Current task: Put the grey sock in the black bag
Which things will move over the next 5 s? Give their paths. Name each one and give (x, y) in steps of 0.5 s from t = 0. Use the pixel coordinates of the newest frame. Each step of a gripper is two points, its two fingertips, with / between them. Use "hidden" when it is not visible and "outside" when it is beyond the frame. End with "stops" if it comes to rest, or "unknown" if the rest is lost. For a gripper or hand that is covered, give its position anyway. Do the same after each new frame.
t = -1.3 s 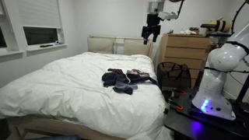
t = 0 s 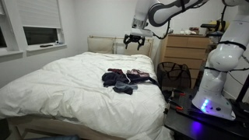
gripper: (137, 49)/(126, 48) (138, 53)/(128, 52) (139, 58)/(130, 59) (139, 65)/(131, 68) (137, 71)/(131, 74) (134, 75)/(128, 78) (135, 79)/(128, 82) (136, 83)/(129, 85) (134, 85)/(127, 87) (132, 86)/(126, 88) (128, 86)/(125, 86)

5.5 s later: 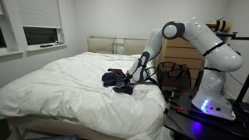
grey sock: (124, 85) (129, 78) (134, 72) (139, 66) (145, 61) (151, 56) (158, 51) (164, 47) (170, 45) (174, 47) (173, 52)
gripper: (126, 84)/(125, 84) (130, 77)/(129, 77) (136, 69)/(136, 69) (141, 64)/(140, 64) (146, 59)/(146, 60) (153, 53)/(152, 53) (160, 48)/(159, 49) (166, 44)/(165, 44) (171, 43)/(170, 43) (175, 45)/(175, 45) (175, 50)/(175, 50)

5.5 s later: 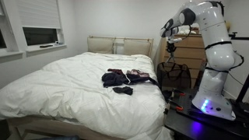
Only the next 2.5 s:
gripper: (172, 55)/(172, 56) (172, 57)/(172, 57) (173, 57)/(171, 58) (174, 56)/(169, 58) (171, 53)/(165, 55) (166, 49)/(160, 51)

